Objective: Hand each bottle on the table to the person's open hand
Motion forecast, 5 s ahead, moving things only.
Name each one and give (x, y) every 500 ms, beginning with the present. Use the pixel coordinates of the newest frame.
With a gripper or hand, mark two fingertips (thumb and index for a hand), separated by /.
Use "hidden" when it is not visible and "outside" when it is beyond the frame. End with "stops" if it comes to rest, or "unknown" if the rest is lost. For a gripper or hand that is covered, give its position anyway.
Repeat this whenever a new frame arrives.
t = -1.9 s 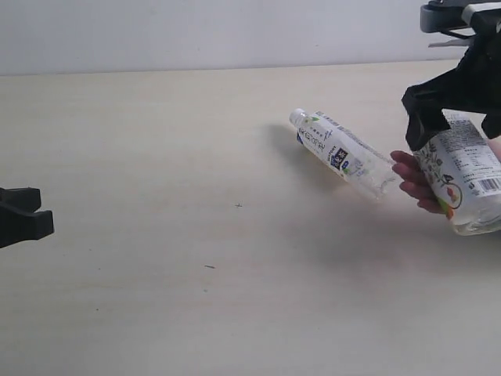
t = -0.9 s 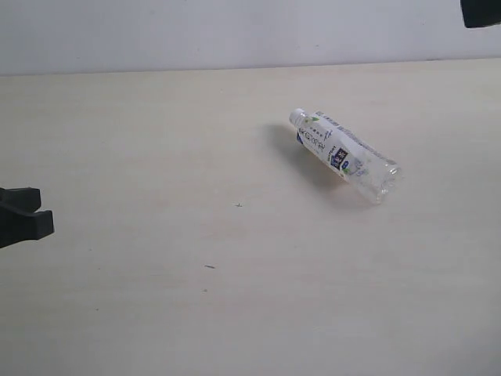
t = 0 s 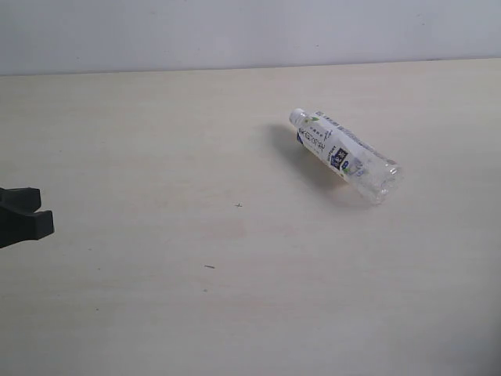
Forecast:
clear bottle with white and blue label: (345, 155) (345, 155) (345, 155) (345, 155) (345, 155) (343, 156) (348, 131) (383, 79) (444, 46) (475, 98) (480, 166)
person's hand: outside (430, 154)/(386, 183) (430, 166)/(384, 191) (432, 173)/(383, 198) (434, 173)/(385, 201) (435, 177)/(387, 205) (438, 188)/(391, 217) (439, 193)/(394, 220) (438, 179)/(397, 204) (438, 178)/(404, 206) (444, 183)/(412, 209)
robot's right gripper: outside outside (432, 75)/(432, 75) (349, 98)/(363, 91) (324, 155)/(362, 127) (319, 174)/(354, 146) (322, 168)/(350, 148) (340, 55)/(385, 37) outside (445, 143)/outside (456, 196)/outside

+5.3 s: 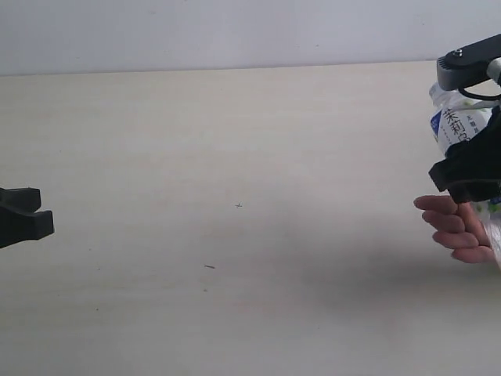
clear bottle with white and blue label: (478, 172) (467, 186) (470, 184) (472, 181) hidden hidden hidden hidden hidden hidden hidden
person's hand: (454, 182)/(415, 203) (454, 180)/(416, 201) (445, 178)/(432, 197) (436, 175)/(448, 192) outside outside outside outside outside outside outside
robot's right gripper: (455, 195)/outside (442, 202)/(499, 183) (432, 203)/outside (450, 137)/outside (484, 107)/(488, 107) outside outside outside outside outside outside

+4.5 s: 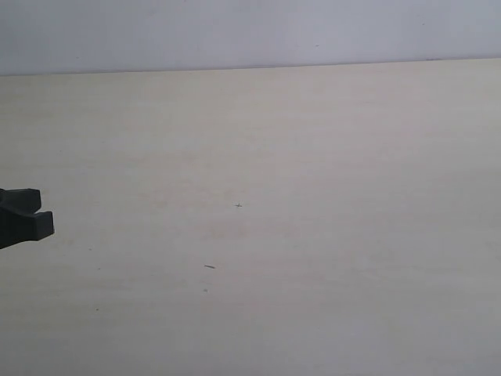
robot's left gripper: (48, 198)/(48, 198) (48, 198)/(48, 198) (48, 198)/(48, 198) (48, 198)/(48, 198) (48, 198)/(48, 198) outside outside outside outside outside outside

